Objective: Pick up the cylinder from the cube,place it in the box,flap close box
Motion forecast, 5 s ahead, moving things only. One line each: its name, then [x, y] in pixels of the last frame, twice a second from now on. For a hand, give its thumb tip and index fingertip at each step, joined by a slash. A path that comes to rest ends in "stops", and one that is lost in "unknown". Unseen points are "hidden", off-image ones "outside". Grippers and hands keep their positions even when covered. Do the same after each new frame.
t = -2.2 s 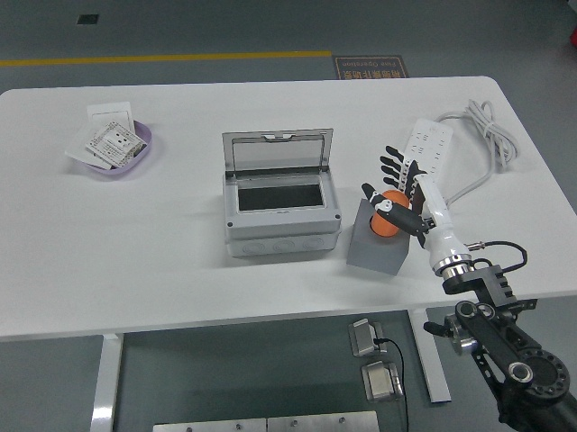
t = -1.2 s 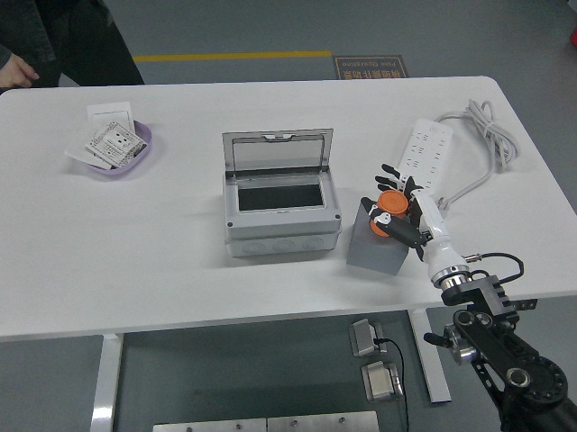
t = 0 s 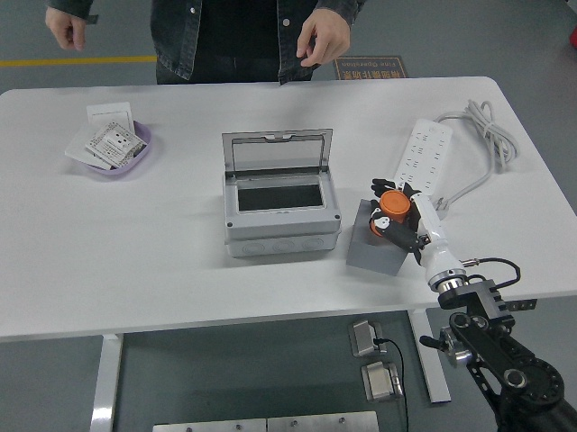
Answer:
orange cylinder: [389, 213] [387, 212] [384, 193] [360, 174] [322, 171] [306, 177] [289, 183] [287, 188] [289, 192] stops
white and black robot hand: [372, 202]/[373, 181] [370, 202]/[366, 186] [365, 188]/[359, 174] [335, 171]/[329, 158] [296, 175]/[289, 161] [285, 183]/[277, 171] [267, 192]/[257, 179] [262, 196]/[250, 178] [258, 202]/[248, 174] [243, 210]/[250, 171] [255, 188]/[266, 151]
human hand on the left: [80, 49]/[69, 48] [248, 118]/[248, 145] [252, 124]/[254, 154] [254, 123]/[253, 149] [254, 121]/[251, 144] [253, 121]/[251, 144] [253, 122]/[251, 144] [252, 123]/[249, 145] [251, 125]/[247, 149] [251, 131]/[245, 164] [251, 131]/[245, 165]
human hand on the right: [299, 55]/[304, 65] [270, 125]/[280, 155] [274, 127]/[285, 162] [275, 122]/[285, 162] [276, 119]/[285, 160] [277, 119]/[286, 158] [278, 118]/[286, 156] [278, 117]/[286, 155] stops

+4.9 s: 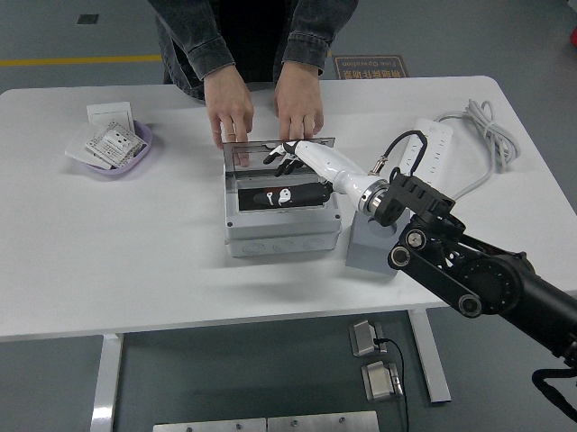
transparent box flap: [279, 156] [278, 153] [279, 158] [279, 158] [279, 166] [280, 182] [280, 188] stops
white and black robot hand: [253, 198]/[264, 162] [263, 147]/[274, 109] [263, 141]/[276, 111] [273, 166]/[285, 135] [272, 183]/[281, 147] [277, 201]/[284, 167] [287, 192]/[295, 159] [360, 154]/[372, 125] [457, 123]/[466, 98] [532, 135]/[522, 89] [533, 136]/[519, 93]
human hand on the left: [251, 131]/[245, 166] [251, 131]/[245, 165] [251, 131]/[245, 165] [251, 131]/[245, 165] [250, 131]/[246, 162] [258, 124]/[250, 143] [59, 3]/[53, 11] outside outside outside outside
human hand on the right: [278, 116]/[285, 148] [278, 117]/[285, 162] [278, 117]/[285, 162] [279, 117]/[285, 157] [278, 117]/[285, 160] [282, 117]/[285, 161] [262, 97]/[279, 96] outside outside outside outside

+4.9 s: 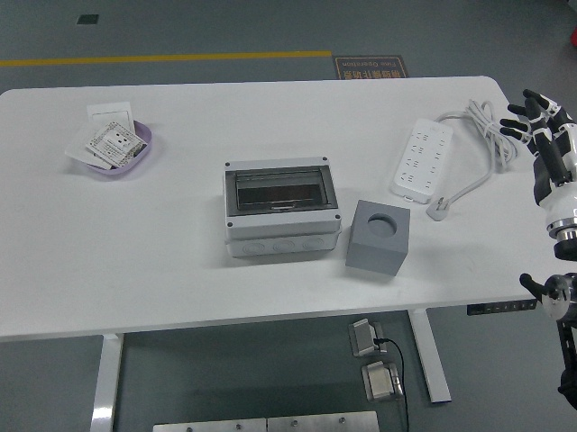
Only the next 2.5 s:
white and black robot hand: [538, 135]/[524, 92] [511, 141]/[501, 96] [510, 141]/[503, 95] [507, 141]/[502, 95] [494, 148]/[489, 104] [483, 157]/[479, 113]

